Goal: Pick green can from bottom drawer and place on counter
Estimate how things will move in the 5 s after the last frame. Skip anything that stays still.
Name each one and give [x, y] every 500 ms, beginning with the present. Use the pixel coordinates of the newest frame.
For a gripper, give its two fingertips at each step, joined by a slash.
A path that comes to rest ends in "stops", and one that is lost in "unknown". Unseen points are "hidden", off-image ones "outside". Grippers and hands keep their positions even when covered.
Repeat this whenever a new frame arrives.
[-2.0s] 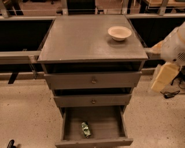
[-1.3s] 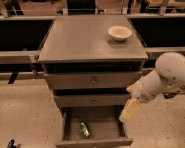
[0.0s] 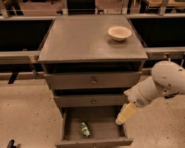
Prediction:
white gripper with yellow fingers: [117, 123]/[124, 93] [104, 134]/[112, 102] [101, 140]/[109, 108] [94, 147]/[105, 116] [90, 143]/[102, 114] [85, 140]/[98, 112] [84, 137]/[98, 111] [83, 135]/[97, 109] [79, 133]/[94, 110] [79, 133]/[94, 112] [79, 133]/[93, 114]

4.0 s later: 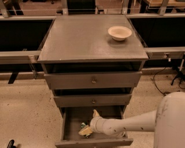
white gripper with yellow fingers: [79, 133]/[94, 110] [79, 133]/[94, 112] [79, 133]/[93, 114] [79, 134]/[93, 117] [80, 134]/[93, 119] [79, 135]/[92, 120] [79, 134]/[90, 121] [80, 132]/[88, 123] [81, 131]/[87, 123] [81, 131]/[87, 123] [81, 130]/[86, 123]

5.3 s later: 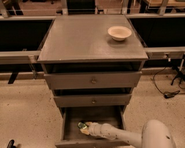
green can: [85, 128] [85, 128] [85, 127] [86, 126] [87, 125] [90, 120] [92, 116] [91, 108] [90, 96] [92, 84] [94, 73]
white gripper with yellow fingers: [81, 130]/[86, 123] [80, 130]/[85, 123] [80, 129]/[85, 123] [81, 129]/[86, 121] [82, 127]/[86, 119] [86, 124]/[89, 114] [90, 121]/[92, 110] [89, 114]/[91, 102] [87, 102]/[89, 90] [88, 90]/[90, 78] [91, 79]/[92, 67]

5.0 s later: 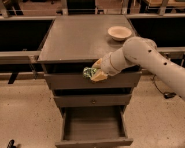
green can: [94, 73] [94, 65] [93, 59] [93, 55] [94, 52] [93, 50] [92, 48] [91, 47] stops
white gripper with yellow fingers: [91, 79]/[92, 67] [90, 71]/[91, 59] [88, 64]/[91, 53] [88, 59]/[90, 49] [88, 55]/[92, 45] [87, 51]/[92, 44] [86, 48]/[90, 42] [85, 47]/[89, 41] [84, 46]/[88, 40] [82, 50]/[93, 38] [80, 53]/[97, 36]

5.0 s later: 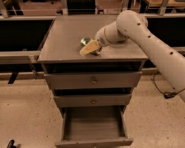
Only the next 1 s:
white gripper with yellow fingers: [80, 53]/[97, 36] [84, 57]/[101, 37] [96, 62]/[109, 40]

